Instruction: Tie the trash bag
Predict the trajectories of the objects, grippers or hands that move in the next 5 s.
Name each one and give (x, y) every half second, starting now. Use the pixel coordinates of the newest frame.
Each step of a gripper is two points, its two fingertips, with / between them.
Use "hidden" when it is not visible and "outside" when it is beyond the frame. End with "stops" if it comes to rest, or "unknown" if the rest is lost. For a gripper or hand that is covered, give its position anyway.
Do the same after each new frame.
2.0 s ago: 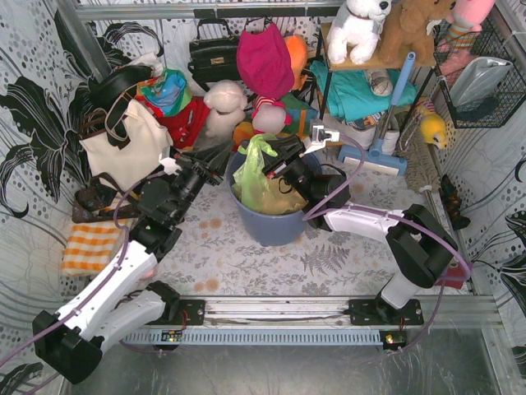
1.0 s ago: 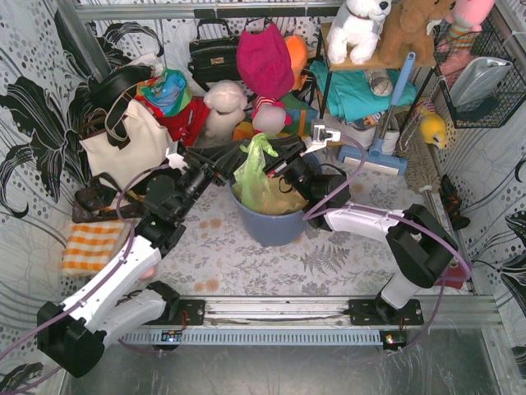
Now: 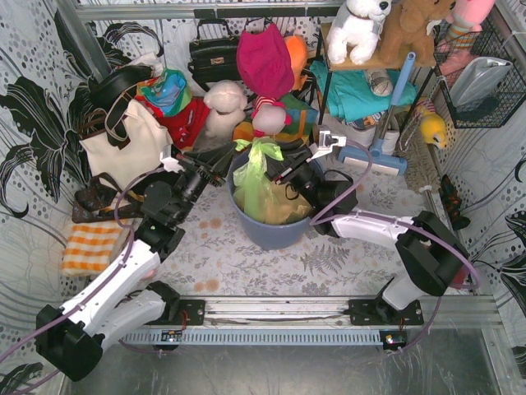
green plastic trash bag: (270, 187) (270, 186) (270, 183) (269, 181) (269, 179) stops
robot's left gripper: (235, 142)/(235, 142) (233, 136)/(233, 136) (234, 132)/(234, 132) (237, 132)/(237, 132) (239, 130)/(239, 130) (243, 93)/(243, 93) (253, 112)/(253, 112) (252, 111)/(252, 111) (248, 102)/(248, 102) (249, 110)/(249, 110) (250, 117)/(250, 117)
robot's right gripper: (249, 148)/(249, 144) (259, 158)/(261, 154) (265, 164)/(275, 150) (253, 159)/(259, 144) (253, 145)/(253, 145) (262, 174)/(262, 174) (266, 192)/(272, 164) (244, 152)/(249, 137) (248, 145)/(248, 145) (260, 206)/(260, 206) (245, 175)/(256, 142)

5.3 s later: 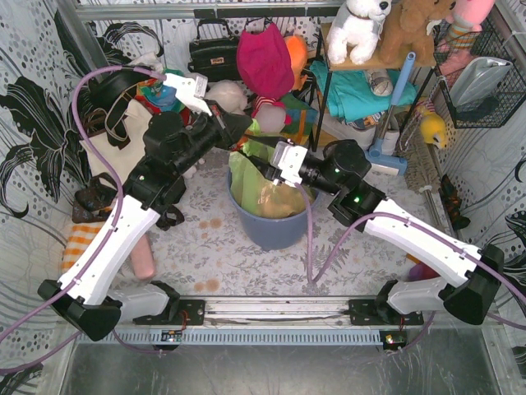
green plastic trash bag: (268, 178) (269, 177) (269, 185) (270, 186) (270, 184) (271, 184) stops
robot's left gripper: (249, 117)/(249, 117) (260, 101)/(260, 101) (260, 114)/(260, 114) (251, 108)/(259, 110) (253, 120)/(266, 124) (248, 131)/(262, 134) (232, 143)/(246, 147) (256, 192)/(266, 187) (265, 193)/(271, 188) (269, 203)/(269, 203) (261, 206)/(261, 206)
robot's right gripper: (238, 148)/(242, 137) (240, 151)/(240, 151) (252, 209)/(252, 209) (255, 210)/(255, 210) (247, 200)/(251, 184) (265, 160)/(282, 137) (276, 153)/(298, 147) (273, 157)/(293, 151) (273, 166)/(285, 160) (271, 181)/(273, 180) (268, 165)/(282, 159)

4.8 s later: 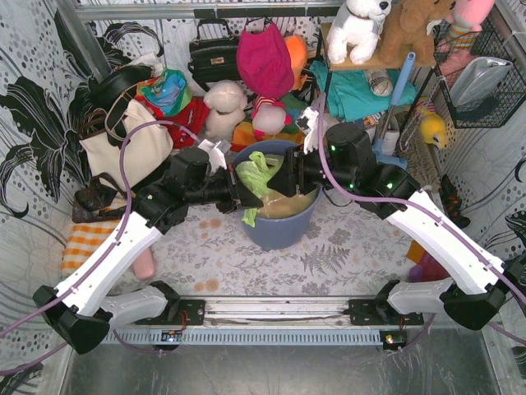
robot's right gripper: (268, 184)/(279, 178) (263, 152)/(275, 148) (254, 151)/(266, 147) (255, 156)/(264, 151) (255, 157)/(255, 157) (276, 138)/(276, 138) (262, 146)/(270, 143) (264, 152)/(271, 150) (264, 150)/(274, 146) (268, 146)/(268, 146) (286, 92)/(286, 92)

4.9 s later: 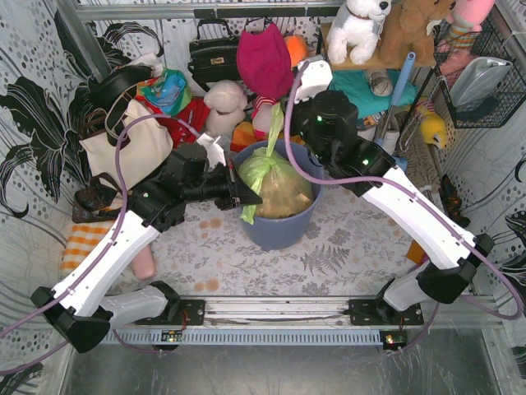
robot's left gripper: (262, 201)/(262, 201) (262, 231)/(262, 231) (264, 229)/(264, 229) (266, 224)/(266, 224) (271, 201)/(271, 201) (269, 210)/(269, 210) (265, 217)/(265, 217) (268, 200)/(268, 200) (264, 216)/(264, 216) (262, 217)/(262, 217) (268, 189)/(268, 189)
robot's right gripper: (283, 101)/(283, 101) (298, 111)/(298, 111) (266, 138)/(287, 133) (263, 160)/(263, 160) (282, 115)/(282, 115) (293, 119)/(293, 119) (302, 113)/(302, 113) (302, 94)/(302, 94) (299, 117)/(299, 117) (301, 110)/(301, 110) (307, 98)/(307, 98)

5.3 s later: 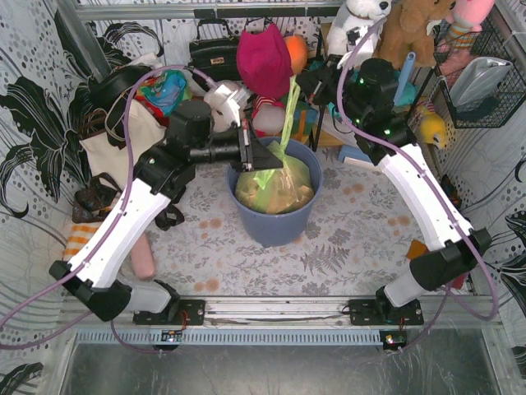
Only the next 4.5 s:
green plastic trash bag: (275, 175) (285, 171) (288, 180) stops
blue trash bin: (274, 191) (288, 191) (290, 197) stops
robot's left gripper: (282, 163)/(282, 163) (296, 135)/(296, 135) (293, 125)/(298, 125) (216, 81)/(237, 81) (158, 172)/(186, 160) (152, 202)/(178, 190) (164, 189)/(191, 184) stops
robot's right gripper: (297, 74)/(297, 74) (280, 80)/(280, 80) (282, 76)/(297, 73) (322, 55)/(357, 52) (374, 164)/(404, 170) (375, 202)/(403, 208) (366, 193)/(393, 195) (363, 190)/(390, 191) stops

